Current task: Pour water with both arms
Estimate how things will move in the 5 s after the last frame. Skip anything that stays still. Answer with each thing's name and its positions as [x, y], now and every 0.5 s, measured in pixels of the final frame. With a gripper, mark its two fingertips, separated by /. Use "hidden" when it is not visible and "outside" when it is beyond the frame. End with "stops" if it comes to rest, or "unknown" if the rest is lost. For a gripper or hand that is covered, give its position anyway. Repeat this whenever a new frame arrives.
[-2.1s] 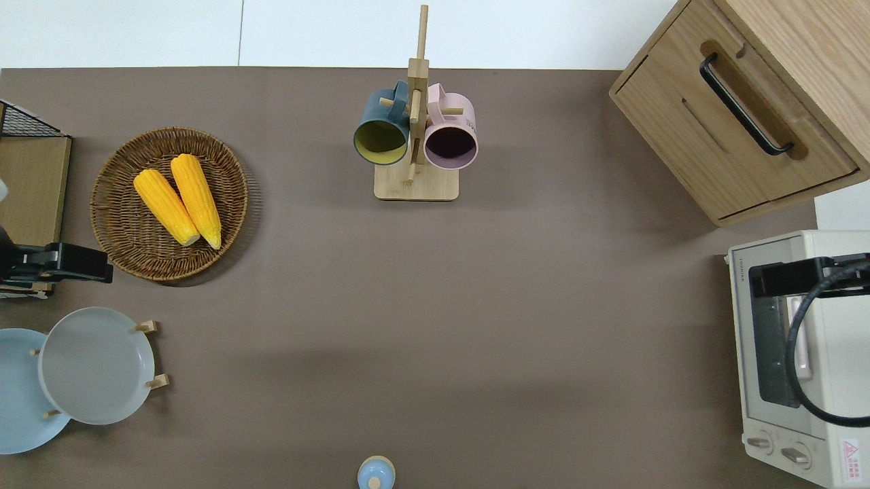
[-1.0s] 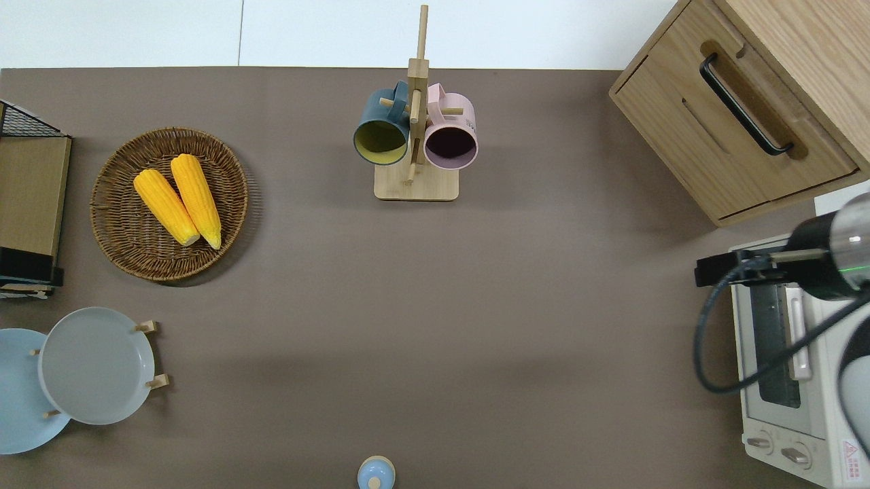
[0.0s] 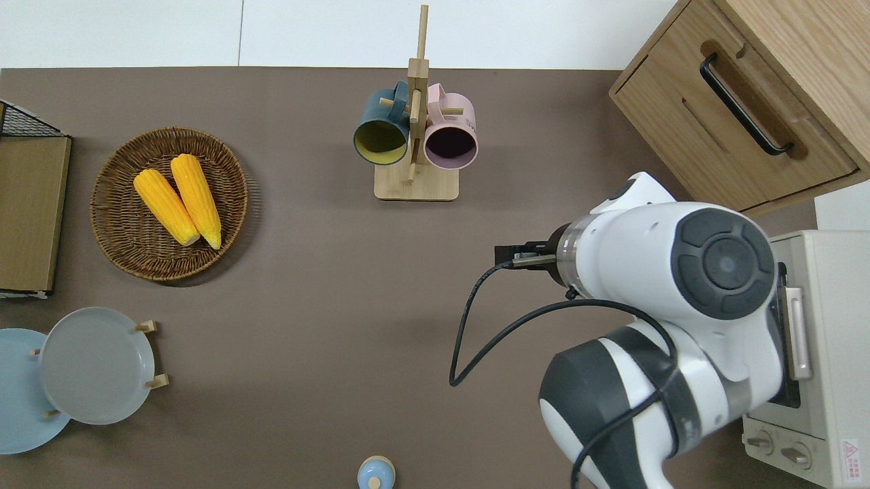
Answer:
pink mug: [451, 132] [451, 132] [451, 132] [451, 132] [451, 132] [451, 132] [452, 131] [454, 129] [456, 127] [461, 124] [466, 121]
right gripper: [495, 253]/[495, 262] [473, 224]/[478, 235] [455, 195]/[467, 207] [447, 176]/[466, 190] [442, 172]/[460, 189] [448, 156]/[461, 175] [453, 152]/[460, 169] [456, 150]/[461, 166] [458, 148]/[464, 163] [464, 144]/[470, 158] [470, 141]/[475, 154]

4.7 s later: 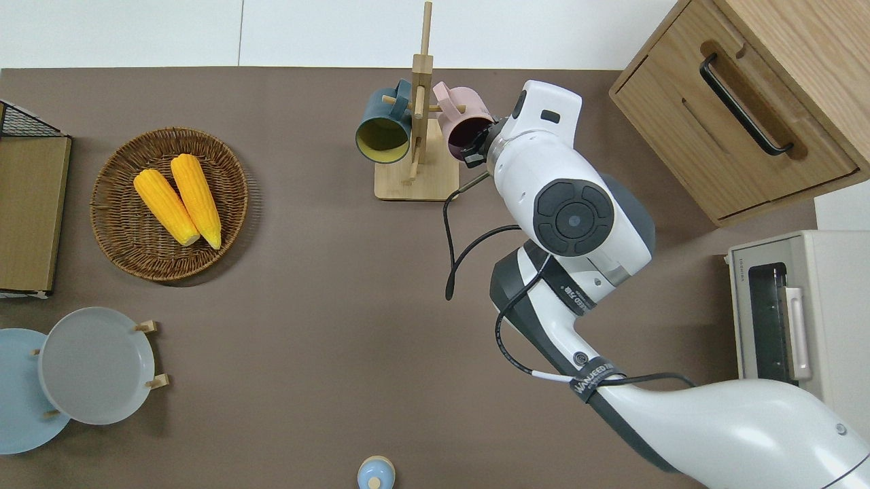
pink mug: [465, 121] [466, 121] [481, 110] [507, 97] [530, 96] [536, 145] [536, 211] [470, 262] [405, 289] [355, 294] [329, 297]
white bottle with steel base: hidden hidden hidden hidden hidden hidden hidden [1, 217] [19, 234] [61, 252] [122, 268]
left gripper: outside outside outside outside outside outside outside outside [34, 209]/[16, 255] [88, 238]/[64, 279] [161, 266]/[133, 303]
right gripper: [469, 141]/[474, 155] [470, 140]/[476, 154] [485, 131]/[491, 145] [512, 121]/[518, 133] [536, 119]/[543, 131] [546, 161]/[555, 171] [551, 217]/[562, 224] [487, 267]/[497, 270] [419, 292]/[430, 295] [366, 294]/[377, 298] [340, 292]/[353, 297]

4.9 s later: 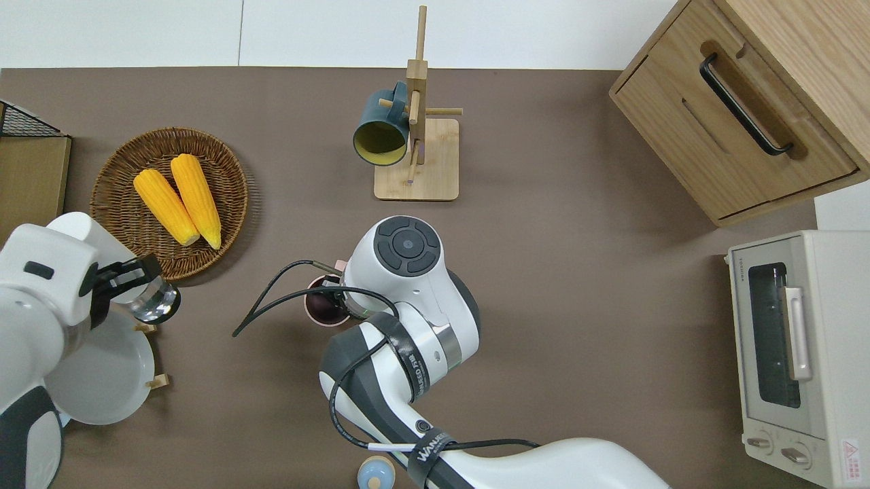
white bottle with steel base: [117, 266] [153, 276] [189, 287] [236, 307] [284, 327] [293, 343] stops
left gripper: [156, 265]/[129, 302] [191, 274]/[162, 309] [225, 283]/[194, 317] [271, 303]/[234, 330] [324, 333]/[281, 350] [332, 348]/[285, 363] [339, 341]/[290, 356] [344, 348]/[293, 362] stops
right gripper: [339, 297]/[352, 302] [349, 255]/[360, 268] [360, 213]/[369, 234] [460, 195]/[467, 214] [613, 193]/[616, 209] [739, 240]/[740, 253] [764, 250]/[764, 262] [737, 254]/[737, 267] [707, 261]/[707, 273] stops

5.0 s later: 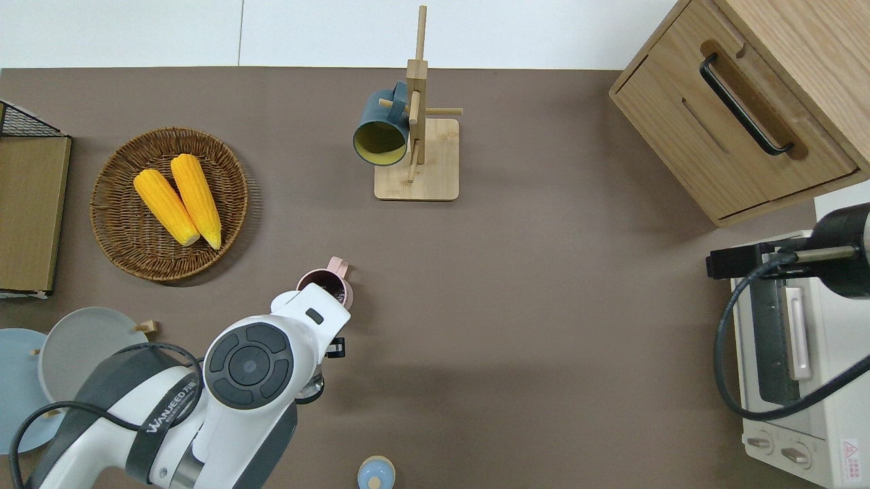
white bottle with steel base: [298, 345] [303, 337] [299, 334] [266, 330] [173, 272] [81, 214] hidden hidden hidden hidden hidden
left gripper: [341, 348]/[290, 361] [345, 338]/[295, 353] [341, 335]/[292, 351] [306, 319]/[263, 344] [209, 257]/[174, 291] [112, 194]/[85, 237] outside outside outside outside outside

